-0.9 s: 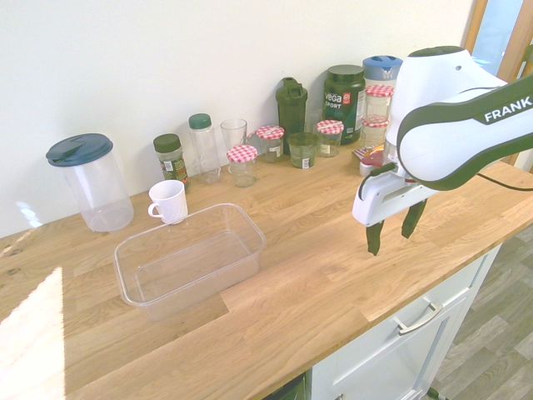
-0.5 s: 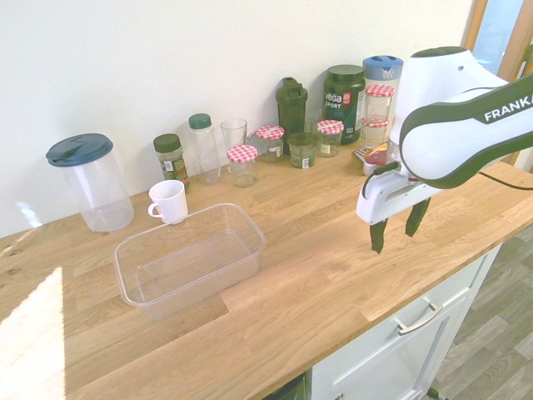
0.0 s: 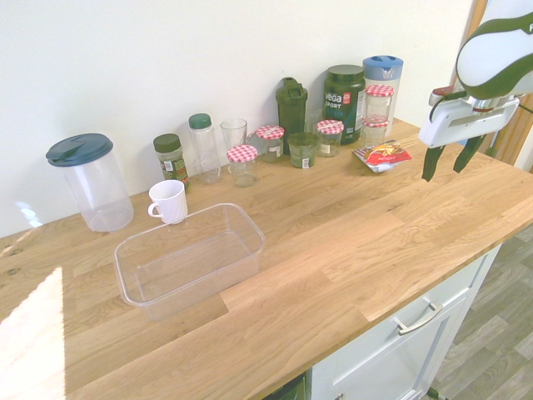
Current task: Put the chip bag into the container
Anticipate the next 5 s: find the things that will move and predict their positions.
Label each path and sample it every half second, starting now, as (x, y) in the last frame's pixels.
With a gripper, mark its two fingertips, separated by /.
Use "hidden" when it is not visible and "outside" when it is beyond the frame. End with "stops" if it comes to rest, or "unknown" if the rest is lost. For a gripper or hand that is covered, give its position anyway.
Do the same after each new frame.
red chip bag: (382, 156) (382, 156) (382, 156) (382, 156) (382, 156) (381, 156) (384, 150) (382, 142) (335, 155) (254, 197) (202, 255)
robot gripper: (426, 181)/(456, 172) (415, 165)/(442, 160) (403, 150)/(427, 148) (394, 158)/(417, 156) (392, 162)/(408, 160) (390, 163)/(400, 161) (389, 153)/(395, 152) (387, 142)/(391, 142) (343, 158)/(346, 156) (264, 203)/(268, 200) (199, 253)/(203, 251)

